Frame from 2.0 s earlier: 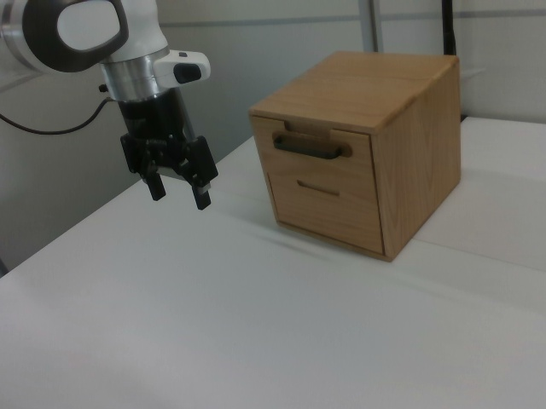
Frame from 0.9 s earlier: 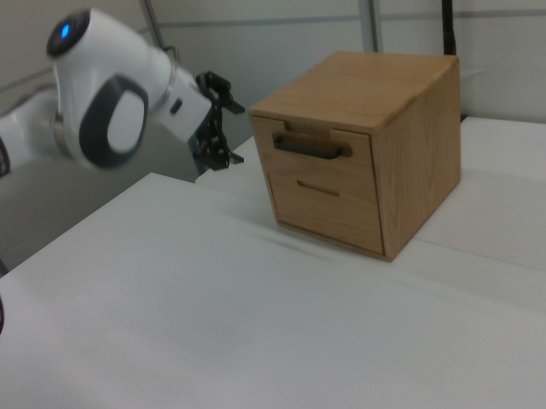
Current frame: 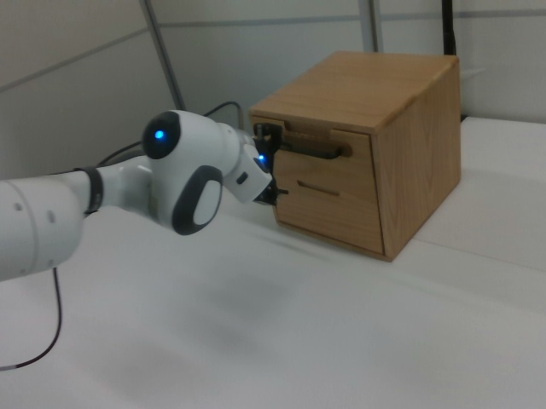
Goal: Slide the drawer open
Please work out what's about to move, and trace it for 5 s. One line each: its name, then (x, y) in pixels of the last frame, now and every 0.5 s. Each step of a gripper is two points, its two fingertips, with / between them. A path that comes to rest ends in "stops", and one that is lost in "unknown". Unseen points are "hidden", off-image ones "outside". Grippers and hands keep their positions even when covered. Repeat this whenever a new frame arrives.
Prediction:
wooden drawer with black handle: (345, 132) (345, 132) (345, 132) (344, 133) (335, 140) (315, 159) (298, 175) (291, 181) (285, 186) (281, 189) (281, 189)
gripper: (284, 191)/(287, 149) (301, 180)/(303, 141) (306, 167)/(306, 147) (306, 157)/(305, 147) (296, 164)/(296, 155) (273, 181)/(275, 172) (242, 206)/(244, 198) (225, 220)/(228, 212) (224, 219)/(227, 205) (219, 216)/(218, 184) (212, 212)/(184, 194)

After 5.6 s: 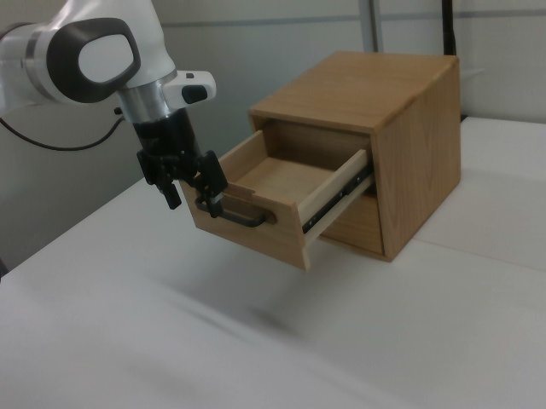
gripper: (217, 214)/(179, 207) (221, 214)/(182, 210) (241, 223)/(196, 214) (240, 223)/(195, 214) (238, 224)/(196, 213) (239, 225)/(197, 214) (242, 230)/(200, 219) stops

